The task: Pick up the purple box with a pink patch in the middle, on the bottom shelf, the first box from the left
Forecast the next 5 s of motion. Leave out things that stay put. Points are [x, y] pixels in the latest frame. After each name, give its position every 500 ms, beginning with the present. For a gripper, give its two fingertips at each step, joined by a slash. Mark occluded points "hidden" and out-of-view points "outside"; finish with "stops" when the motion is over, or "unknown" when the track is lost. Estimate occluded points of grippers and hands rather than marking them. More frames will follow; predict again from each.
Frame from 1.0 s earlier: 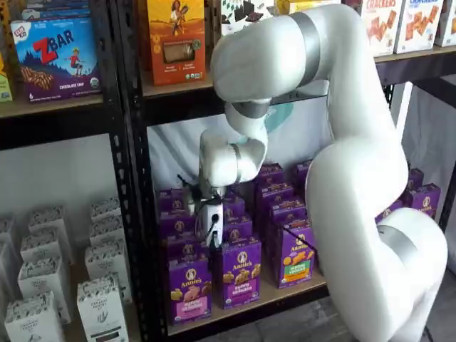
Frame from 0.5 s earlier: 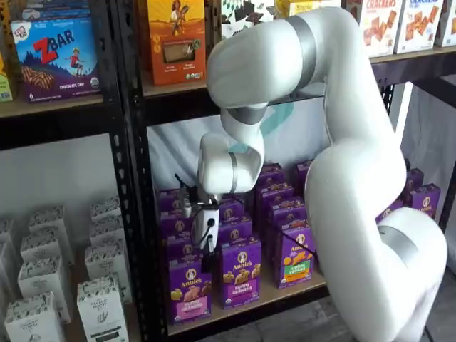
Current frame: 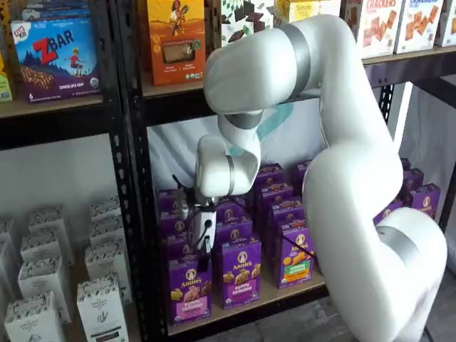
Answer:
robot gripper: [202, 271]/[197, 254] [204, 271]/[199, 254] [204, 274]/[199, 256] [204, 278]/[198, 261] [203, 284]/[198, 266] [204, 287]/[198, 270] [203, 286]/[199, 273] [202, 286]/[199, 275] stops

